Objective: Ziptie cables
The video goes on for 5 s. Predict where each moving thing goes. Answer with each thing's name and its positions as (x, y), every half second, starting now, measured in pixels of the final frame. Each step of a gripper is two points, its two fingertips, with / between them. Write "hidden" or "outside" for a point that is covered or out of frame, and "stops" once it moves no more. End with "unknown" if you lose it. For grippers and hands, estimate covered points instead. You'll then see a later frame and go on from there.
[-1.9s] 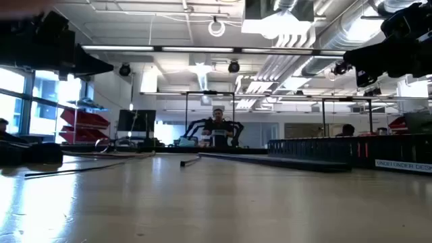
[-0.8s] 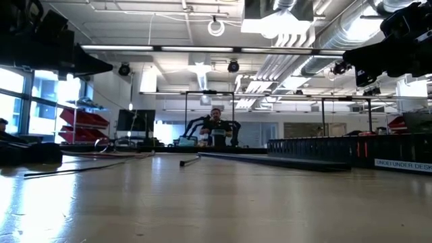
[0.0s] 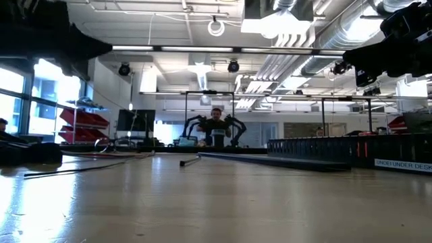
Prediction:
black zip tie: (192, 161) (192, 161) (192, 161) (192, 161) (191, 161) (191, 145) (153, 153) hidden (221, 180) stops
robot's left gripper: (113, 46)/(113, 46) (151, 51)/(152, 51) (206, 85)/(212, 80) (181, 134)/(196, 134) (180, 167)/(188, 169) (157, 130)/(158, 131) (124, 112)/(124, 112) (134, 185)/(135, 186) (136, 169)/(160, 180) (169, 96)/(190, 96) (205, 87)/(210, 88)

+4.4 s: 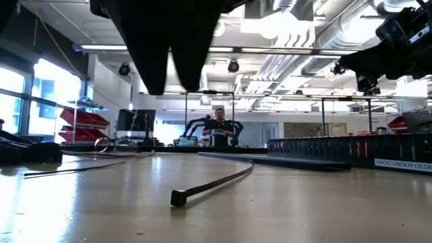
bundle of coloured cables: (101, 159) (101, 159) (101, 159) (101, 159) (100, 159) (124, 153) (153, 145) (178, 138) (187, 132) (195, 126) (203, 120)
robot's left gripper: (162, 97)/(189, 95) (206, 91)/(212, 92) (166, 97)/(171, 98) (153, 142)/(164, 144) (153, 158)/(155, 158) (180, 129)/(180, 129) (239, 49)/(239, 49) (273, 49)/(273, 49) (274, 40)/(274, 40) (269, 42)/(272, 41) (258, 29)/(275, 25)
robot's right gripper: (340, 62)/(340, 62) (340, 62)/(340, 62) (340, 63)/(340, 63) (339, 63)/(339, 63) (339, 62)/(339, 62) (352, 60)/(352, 61) (340, 40)/(330, 50) (304, 19)/(288, 42) (269, 34)/(264, 47) (265, 30)/(265, 30) outside

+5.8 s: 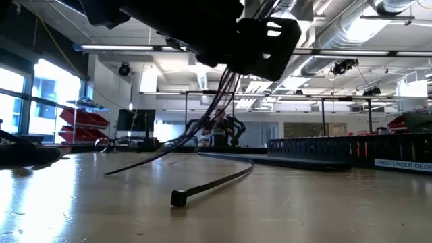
black zip tie: (221, 180) (221, 180) (221, 180) (221, 180) (218, 182) (215, 183) (215, 183) (215, 183) (215, 183) (234, 183) (251, 182)
bundle of coloured cables: (215, 107) (213, 111) (211, 116) (211, 129) (219, 172) (211, 172) (206, 172) (201, 171) stops
robot's left gripper: (249, 60)/(260, 63) (229, 41)/(229, 41) (173, 105)/(173, 105) (103, 155)/(103, 155) (62, 152)/(60, 153) (53, 118)/(42, 128) (6, 94)/outside outside outside outside (58, 68)/outside
robot's right gripper: outside outside outside (372, 71)/(372, 71) (378, 141)/(378, 141) (407, 157)/(386, 160) outside/(370, 9) outside/(227, 37) (179, 187)/(163, 174) (180, 214)/(178, 212) (218, 198)/(218, 198)

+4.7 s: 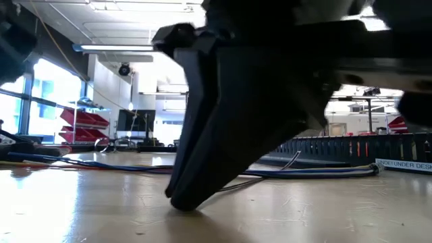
black zip tie: (247, 182) (253, 183) (258, 183) (258, 183) (257, 183) (250, 180) (260, 166) (272, 171) (275, 181) stops
bundle of coloured cables: (201, 171) (197, 171) (193, 170) stops
robot's left gripper: (1, 70)/outside (85, 75)/(39, 57) (144, 88)/(114, 81) (194, 131)/(179, 133) (181, 133)/(166, 131) (165, 139)/(145, 138) (155, 132)/(122, 130) (252, 78)/(252, 82) (251, 148)/(240, 162) outside outside
robot's right gripper: (184, 205)/(183, 205) (233, 196)/(233, 196) (302, 108)/(302, 108) (302, 113)/(283, 116) (274, 158)/(238, 146) (241, 201)/(228, 193) (244, 161)/(244, 161) (334, 74)/(334, 74) (336, 127)/(332, 126) (293, 180)/(259, 168) (284, 236)/(278, 233)

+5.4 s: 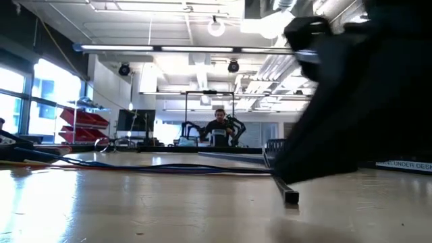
black zip tie: (280, 182) (280, 182) (280, 182) (278, 177) (282, 179) (282, 179) (282, 178) (279, 168) (278, 156) (294, 140) (311, 125)
robot's left gripper: outside outside outside outside outside outside outside outside (179, 68)/(154, 47) (251, 133)/(254, 140) (316, 150)/(331, 160)
robot's right gripper: (283, 175)/(282, 175) (405, 146)/(405, 146) (314, 219)/(291, 205) (293, 204)/(268, 194) (304, 171)/(281, 164) (311, 202)/(285, 193) (288, 211)/(285, 210) (239, 189)/(239, 189) (268, 149)/(268, 149) (278, 105)/(278, 105) (297, 85)/(297, 85)

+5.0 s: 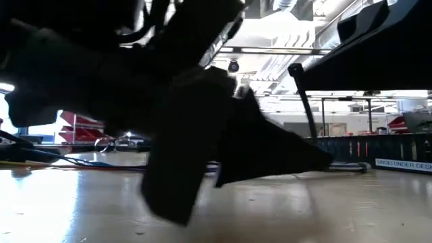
black zip tie: (311, 125) (324, 125) (345, 132) (344, 132) (343, 137) (341, 142) (329, 151) (298, 157) (260, 156) (225, 153) (190, 150)
robot's left gripper: (316, 150)/(331, 160) (354, 116)/(355, 117) (373, 145)/(373, 145) (374, 146)/(374, 146) (382, 144)/(382, 144) (368, 170)/(368, 170) (355, 180)/(355, 180) (298, 194)/(298, 194) (253, 190)/(253, 190) (218, 197)/(218, 197) (196, 204)/(196, 204)
robot's right gripper: (297, 85)/(297, 85) (323, 72)/(323, 72) (380, 9)/(380, 9) (350, 66)/(350, 66) (357, 100)/(357, 100) (356, 54)/(356, 54) (336, 116)/(336, 116) (339, 112)/(339, 112) (360, 96)/(360, 96) (239, 96)/(238, 104) (200, 126)/(212, 135)

